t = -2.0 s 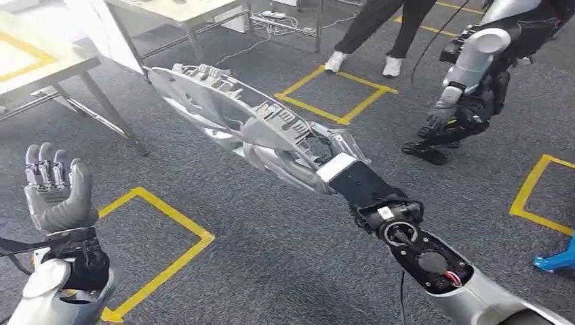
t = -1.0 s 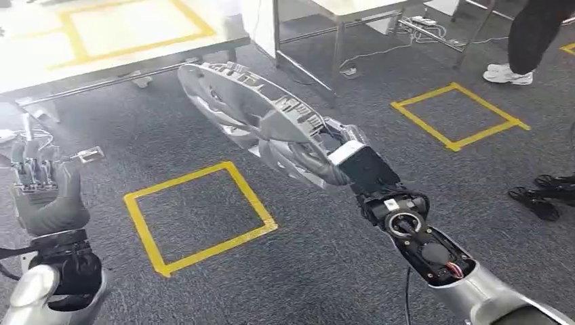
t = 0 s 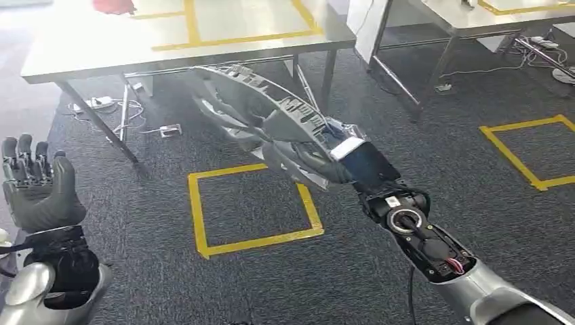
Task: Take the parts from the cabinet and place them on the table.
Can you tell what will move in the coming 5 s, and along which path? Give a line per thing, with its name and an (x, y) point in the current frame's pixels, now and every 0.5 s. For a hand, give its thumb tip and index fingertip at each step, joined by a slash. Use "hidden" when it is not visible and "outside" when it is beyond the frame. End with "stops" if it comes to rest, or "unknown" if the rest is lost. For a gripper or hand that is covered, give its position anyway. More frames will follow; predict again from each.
silver wheel cover: (268, 126) (274, 126) (275, 129) (279, 132) (276, 133) stops
left robot hand: (61, 158)/(10, 140) (75, 154)/(26, 135) (76, 153)/(28, 134) (80, 151)/(32, 132) (75, 151)/(27, 132) (70, 152)/(21, 133) (83, 149)/(36, 129) (80, 151)/(33, 132) (76, 154)/(27, 133) (82, 152)/(35, 132) (84, 152)/(38, 133)
right robot hand: (293, 145)/(305, 117) (302, 146)/(314, 118) (302, 148)/(314, 120) (304, 151)/(317, 123) (300, 152)/(313, 124) stops

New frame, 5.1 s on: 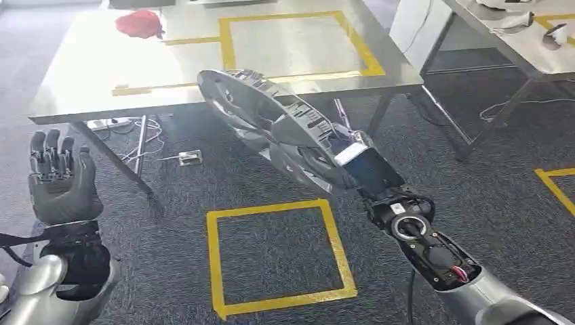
silver wheel cover: (273, 129) (279, 122) (307, 89) (329, 81) (341, 77) (348, 65) (349, 55) (346, 56) (332, 55) (307, 61) (287, 70)
left robot hand: (84, 153)/(38, 134) (86, 150)/(40, 130) (81, 151)/(34, 131) (87, 150)/(42, 130) (80, 155)/(34, 134) (81, 153)/(35, 132) (79, 151)/(32, 132) (74, 151)/(25, 131) (79, 148)/(31, 126) (82, 144)/(35, 122) (88, 139)/(42, 117)
right robot hand: (299, 149)/(312, 121) (304, 142)/(316, 113) (331, 113)/(345, 84) (351, 105)/(368, 77) (357, 100)/(375, 71) (365, 88)/(382, 61) (368, 78)/(383, 52) (362, 78)/(376, 51) (348, 79)/(364, 50) (323, 85)/(336, 57) (302, 94)/(309, 67)

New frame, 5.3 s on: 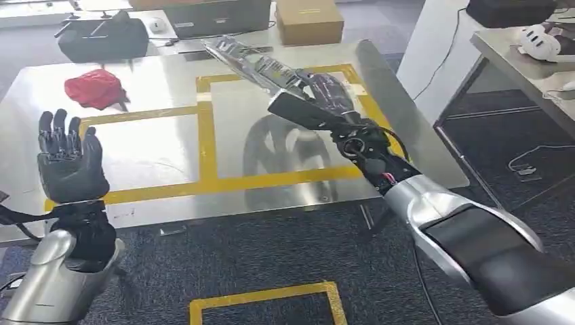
silver wheel cover: (275, 76) (266, 93) (261, 113) (259, 123) (261, 138) (261, 141) (261, 141) (261, 141) (261, 141) (250, 144) (234, 146)
left robot hand: (91, 136)/(46, 114) (93, 135)/(49, 113) (93, 135)/(49, 112) (99, 133)/(56, 112) (103, 134)/(62, 113) (104, 136)/(64, 115) (83, 142)/(61, 121) (62, 149)/(58, 127) (40, 156)/(56, 134) (42, 154)/(60, 131) (30, 157)/(48, 133)
right robot hand: (289, 99)/(293, 74) (280, 111)/(284, 89) (273, 136)/(268, 115) (272, 146)/(262, 123) (275, 156)/(266, 112) (280, 156)/(269, 112) (285, 148)/(269, 113) (289, 141)/(269, 114) (293, 133)/(269, 115) (309, 132)/(282, 115) (306, 131)/(277, 116)

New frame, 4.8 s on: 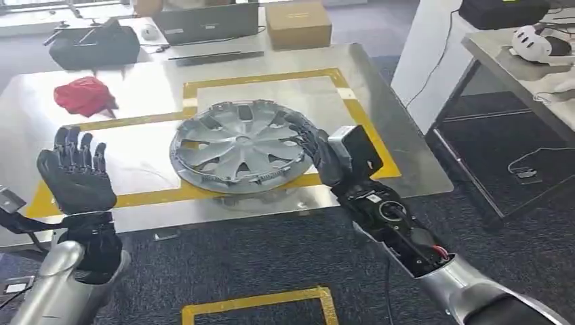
silver wheel cover: (244, 146) (243, 143) (266, 136) (274, 126) (278, 115) (268, 102) (280, 95) (281, 86) (272, 77) (265, 70) (267, 64)
left robot hand: (43, 153)/(62, 129) (24, 157)/(41, 134) (59, 148)/(75, 127) (54, 149)/(70, 127) (47, 150)/(63, 128) (31, 152)/(48, 128) (51, 148)/(66, 126) (46, 151)/(63, 129) (39, 155)/(56, 132) stops
right robot hand: (319, 132)/(289, 115) (306, 131)/(275, 117) (335, 132)/(302, 115) (332, 131)/(298, 115) (328, 130)/(293, 114) (317, 129)/(282, 112) (333, 130)/(298, 114) (326, 132)/(291, 116) (319, 133)/(285, 118) stops

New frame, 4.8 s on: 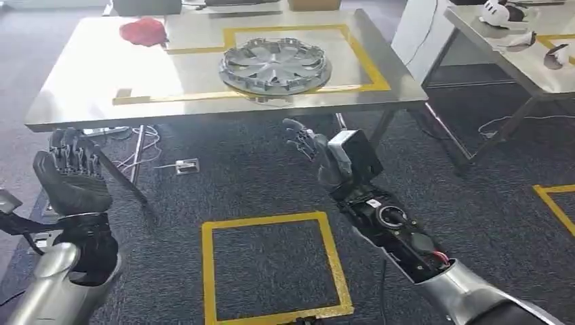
silver wheel cover: (275, 66) (254, 59) (271, 57) (254, 59) (212, 63) (171, 66) (158, 69) (132, 74) (131, 76) (96, 86) (61, 95)
left robot hand: (40, 154)/(58, 132) (33, 156)/(49, 134) (38, 153)/(54, 131) (21, 154)/(38, 131) (13, 158)/(30, 136) (4, 163)/(22, 142) (24, 156)/(42, 133) (15, 160)/(32, 136) (34, 152)/(51, 130) (30, 154)/(47, 132) (26, 156)/(43, 134)
right robot hand: (320, 136)/(284, 121) (315, 134)/(281, 118) (319, 136)/(283, 119) (317, 136)/(280, 119) (313, 138)/(277, 122) (308, 140)/(273, 125) (319, 139)/(283, 124) (312, 139)/(275, 124) (327, 139)/(289, 123) (324, 137)/(286, 121) (322, 135)/(283, 119)

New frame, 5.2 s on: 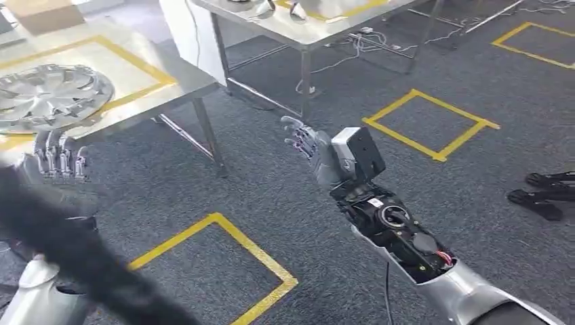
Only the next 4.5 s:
right robot hand: (321, 134)/(282, 118) (319, 135)/(281, 121) (318, 137)/(280, 123) (323, 141)/(284, 126) (319, 140)/(281, 125) (319, 138)/(278, 123) stops

